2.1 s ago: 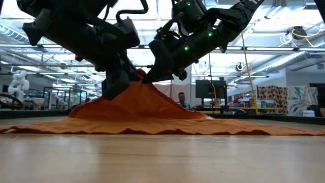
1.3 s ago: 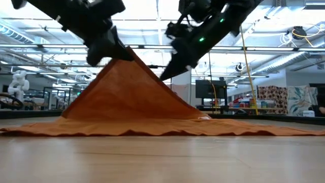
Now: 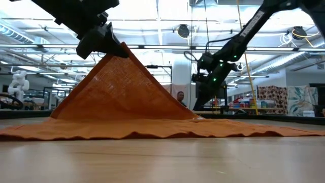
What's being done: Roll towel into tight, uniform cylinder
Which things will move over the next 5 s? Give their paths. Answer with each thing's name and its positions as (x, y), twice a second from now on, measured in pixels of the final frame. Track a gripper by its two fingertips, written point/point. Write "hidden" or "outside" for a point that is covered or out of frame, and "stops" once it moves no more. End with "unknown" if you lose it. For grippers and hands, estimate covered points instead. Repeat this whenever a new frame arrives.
orange towel: (137, 106) (136, 107) (136, 107) (136, 107) (136, 107) (145, 112) (148, 114) (150, 110) (152, 106) (153, 103) (155, 99)
robot's left gripper: (128, 54)/(128, 54) (126, 57)/(126, 57) (126, 58)/(126, 58) (126, 59)/(126, 59) (126, 59)/(126, 59) (125, 65)/(125, 65) (119, 72)/(119, 72) (111, 71)/(111, 71) (104, 48)/(104, 48) (92, 38)/(92, 38) (79, 35)/(78, 35)
robot's right gripper: (196, 111)/(198, 111) (200, 119)/(199, 119) (202, 118)/(203, 119) (199, 118)/(201, 119) (202, 121)/(202, 121) (217, 101)/(217, 101) (230, 92)/(230, 92) (238, 84)/(238, 84) (249, 82)/(249, 82) (266, 80)/(266, 80) (281, 77)/(281, 77)

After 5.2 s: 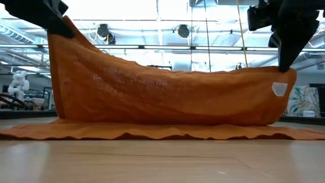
orange towel: (155, 98) (156, 101) (158, 104) (157, 108) (155, 111) (146, 122) (155, 130) (155, 130) (155, 130) (155, 130) (153, 123)
robot's left gripper: (72, 35)/(72, 35) (60, 38)/(59, 37) (49, 57)/(49, 57) (40, 57)/(39, 57) (40, 51)/(39, 50) (45, 52)/(34, 48) (43, 70)/(29, 66) outside outside outside outside
robot's right gripper: (286, 76)/(286, 76) (291, 78)/(291, 78) (307, 92)/(307, 92) (312, 95)/(312, 95) (319, 94)/(318, 94) (321, 93)/(313, 95) (304, 93)/(297, 93) (304, 86)/(296, 88) outside/(312, 107) outside/(322, 138) outside

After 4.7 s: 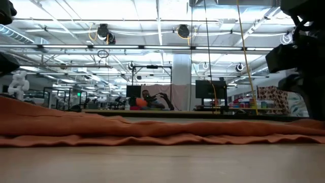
orange towel: (155, 130) (152, 119) (151, 108) (154, 102) (158, 97) (158, 97) (157, 101) (157, 102) (157, 107) (163, 116) (170, 130)
robot's left gripper: outside outside (40, 54)/(40, 54) (61, 42)/(61, 42) (80, 14)/(80, 14) (58, 35)/(58, 35) (52, 44)/(52, 44) (32, 44)/(32, 43) (22, 66)/(21, 66) (21, 67)/(18, 66) (13, 73)/outside
robot's right gripper: outside (324, 117)/(323, 117) (289, 73)/(288, 73) (283, 70)/(283, 70) (266, 55)/(266, 55) (271, 52)/(271, 52) (277, 52)/(277, 52) (279, 51)/(279, 51) (286, 49)/(286, 49) (312, 71)/(312, 71) outside

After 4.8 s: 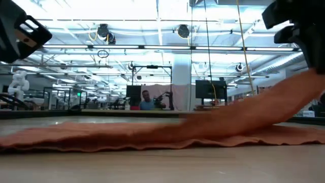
orange towel: (175, 127) (162, 135) (162, 135) (161, 132) (159, 130) (158, 129) (156, 130) (155, 130) (159, 133) (165, 137) (165, 137)
robot's left gripper: (10, 58)/outside (31, 90)/(13, 87) (81, 90)/(73, 90) (119, 134)/(117, 139) (95, 83)/(91, 86) (80, 82)/(77, 82) (74, 116)/(74, 120) (81, 92)/(80, 94) (58, 111)/(56, 113) (87, 116)/(86, 120) (106, 98)/(106, 100)
robot's right gripper: outside/(324, 79) outside (273, 80)/(266, 83) (228, 92)/(229, 92) (209, 96)/(209, 96) (190, 111)/(190, 111) (194, 135)/(194, 135) (176, 79)/(176, 79) (182, 129)/(182, 129) (188, 135)/(189, 135) (184, 107)/(184, 107)

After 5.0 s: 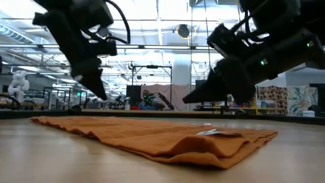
orange towel: (165, 137) (165, 137) (171, 139) (172, 140) (165, 139) (158, 138) (153, 138) (136, 136) (136, 136) (146, 142) (150, 144)
robot's left gripper: (106, 98)/(106, 100) (81, 115)/(80, 117) (127, 104)/(128, 105) (95, 118)/(95, 118) (100, 121)/(101, 123) (124, 101)/(125, 101) (92, 115)/(93, 115) (115, 121)/(116, 122) (114, 121)/(115, 122) (103, 111)/(103, 113) (96, 85)/(91, 82)
robot's right gripper: (184, 107)/(184, 107) (197, 134)/(196, 134) (203, 134)/(203, 134) (202, 116)/(202, 116) (204, 140)/(204, 140) (194, 112)/(194, 112) (197, 127)/(197, 127) (196, 132)/(196, 132) (192, 115)/(192, 115) (228, 112)/(227, 113) (303, 94)/(283, 103)

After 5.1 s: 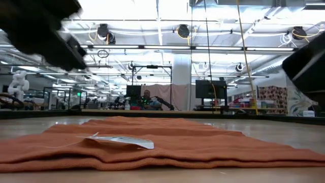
orange towel: (150, 144) (149, 143) (144, 142) (143, 142) (145, 142) (140, 141) (134, 136) (127, 130) (114, 115) (119, 110) (128, 98)
robot's left gripper: (84, 68)/(76, 63) outside outside outside outside outside outside (9, 87)/(4, 87) (45, 61)/(42, 60) (50, 56)/(48, 55) (57, 34)/(56, 32)
robot's right gripper: outside/(293, 103) outside/(271, 163) outside/(253, 168) (278, 175)/(251, 163) (285, 160)/(255, 151) (311, 108)/(268, 106) (281, 153)/(247, 135) (272, 161)/(243, 134) (266, 165)/(238, 135) (247, 175)/(228, 143) (243, 177)/(230, 152)

